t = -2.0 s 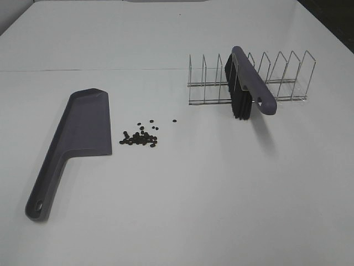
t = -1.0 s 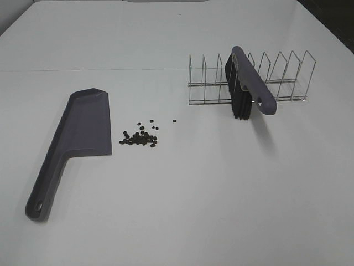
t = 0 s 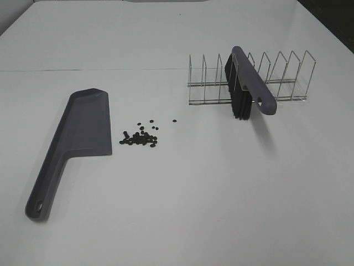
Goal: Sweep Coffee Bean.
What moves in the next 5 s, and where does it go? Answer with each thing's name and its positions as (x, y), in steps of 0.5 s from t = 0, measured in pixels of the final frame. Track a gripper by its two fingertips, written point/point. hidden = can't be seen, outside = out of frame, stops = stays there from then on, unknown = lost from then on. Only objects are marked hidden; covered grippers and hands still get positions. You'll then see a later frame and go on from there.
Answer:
left gripper: outside outside outside outside outside outside outside outside (0, 175)/(36, 166) (10, 175)/(51, 166) (25, 175)/(72, 166)

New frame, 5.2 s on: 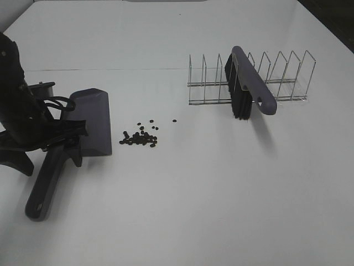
gray dustpan: (73, 143) (73, 143) (73, 143) (68, 147) (58, 150) (55, 145) (55, 146) (55, 147) (54, 148) (53, 150) (52, 152)
left gripper: (30, 175)/(80, 166) (32, 182)/(79, 174) (35, 179)/(71, 176) (33, 180)/(53, 182) (16, 185)/(39, 188) (12, 180)/(35, 183) (11, 181)/(35, 184) (11, 181)/(35, 184) (10, 183)/(34, 186) (9, 184)/(33, 188) (8, 186)/(32, 189)
right gripper: outside outside outside outside outside outside (317, 58)/(344, 65) (255, 37)/(306, 42) (230, 50)/(272, 52) (229, 75)/(265, 72) (228, 91)/(261, 85)

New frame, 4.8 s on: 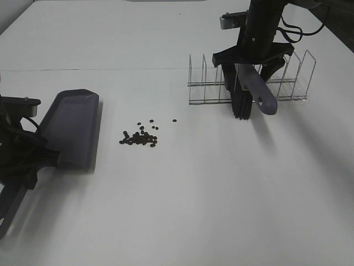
gray dustpan: (52, 152) (52, 152) (52, 153) (53, 153) (53, 153) (52, 155) (52, 156) (51, 157) (49, 156) (47, 153) (52, 144)
gray brush with black bristles: (247, 84) (247, 84) (251, 77) (257, 68) (265, 55) (279, 36) (293, 18) (306, 36) (311, 86) (316, 112) (278, 115)
left gripper: (8, 186)/(32, 189) (8, 186)/(32, 189) (8, 186)/(33, 190) (8, 186)/(33, 190) (8, 186)/(32, 190) (6, 187)/(30, 191) (4, 188)/(28, 191) (2, 187)/(26, 191) (1, 185)/(21, 190) (0, 180)/(19, 185) (3, 168)/(23, 175)
right gripper: (228, 90)/(262, 85) (228, 92)/(260, 85) (233, 85)/(260, 79) (242, 74)/(263, 70) (251, 61)/(269, 57) (263, 41)/(284, 37) (276, 21)/(300, 17) (289, 44)/(315, 39) (297, 93)/(321, 89) (302, 119)/(325, 114) (260, 121)/(280, 116)

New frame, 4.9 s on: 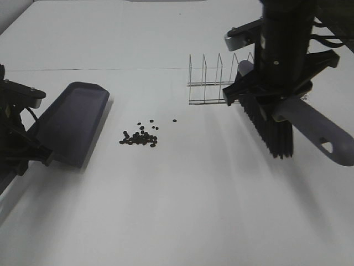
gray dustpan: (50, 144) (60, 145) (76, 145) (78, 147) (78, 150) (78, 151) (77, 151) (77, 152) (77, 152) (77, 154) (75, 157)
gray brush with black bristles: (284, 115) (236, 118) (218, 131) (197, 136) (167, 140) (134, 136) (115, 133) (108, 122) (124, 103) (160, 96) (170, 113)
coffee beans: (141, 137) (141, 137) (141, 137) (141, 137) (140, 138) hidden hidden hidden (102, 144) (100, 145) (98, 146)
left gripper: (1, 169)/(22, 175) (12, 164)/(32, 171) (28, 169)/(48, 177) (31, 172)/(50, 179) (31, 175)/(51, 183) (30, 177)/(50, 184) (29, 177)/(49, 185) (30, 178)/(50, 186) (30, 179)/(51, 186) (29, 181)/(49, 188) (26, 184)/(45, 193)
right gripper: (267, 120)/(287, 115) (220, 126)/(237, 121) (201, 136)/(219, 131) (182, 143)/(200, 138) (153, 146)/(170, 141) (119, 140)/(138, 136) (100, 136)/(119, 132) (94, 127)/(113, 123) (111, 111)/(131, 107) (149, 107)/(167, 102) (159, 122)/(176, 117)

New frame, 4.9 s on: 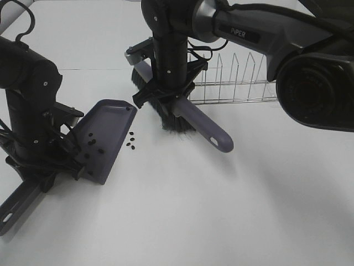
gray dustpan: (75, 157) (74, 158) (75, 158) (76, 158) (76, 157) (78, 157) (81, 157) (83, 155) (77, 146) (71, 141) (68, 143)
gray brush with black bristles: (176, 105) (153, 132) (118, 143) (106, 110) (121, 76) (187, 62) (255, 80) (314, 128) (302, 136) (282, 133) (264, 119)
left gripper: (25, 184)/(45, 192) (26, 185)/(47, 193) (28, 186)/(48, 194) (29, 185)/(49, 194) (30, 185)/(50, 193) (32, 186)/(53, 194) (37, 188)/(59, 195) (44, 189)/(66, 193) (37, 180)/(60, 184) (30, 174)/(53, 178) (26, 176)/(50, 180)
right gripper: (166, 115)/(183, 110) (139, 140)/(156, 136) (104, 145)/(122, 141) (96, 119)/(115, 115) (113, 89)/(132, 84) (175, 72)/(196, 67) (241, 91)/(265, 85) (304, 144)/(331, 138) (289, 145)/(312, 140) (268, 139)/(288, 135) (251, 124)/(270, 121)

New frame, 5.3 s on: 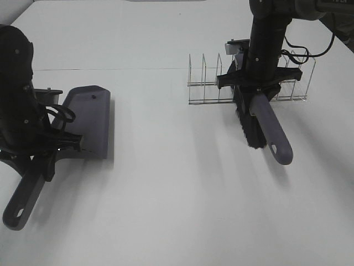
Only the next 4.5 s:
gray dustpan: (67, 144) (67, 144) (67, 146) (68, 147) (69, 149) (69, 149) (69, 150) (72, 149) (79, 143) (84, 139)
gray brush with black bristles: (258, 109) (254, 97) (254, 92) (256, 89) stops
left gripper: (25, 177)/(49, 181) (25, 177)/(49, 182) (25, 178)/(49, 182) (26, 179)/(50, 184) (27, 180)/(51, 185) (27, 180)/(51, 185) (26, 181)/(50, 185) (30, 179)/(53, 183) (42, 172)/(64, 175) (49, 168)/(70, 171)
right gripper: (244, 113)/(263, 110) (243, 101)/(260, 98) (243, 97)/(259, 93) (243, 94)/(261, 91) (243, 93)/(261, 90) (244, 81)/(268, 78) (247, 50)/(286, 49) (257, 44)/(308, 43) (283, 88)/(338, 84) (296, 111)/(353, 105)

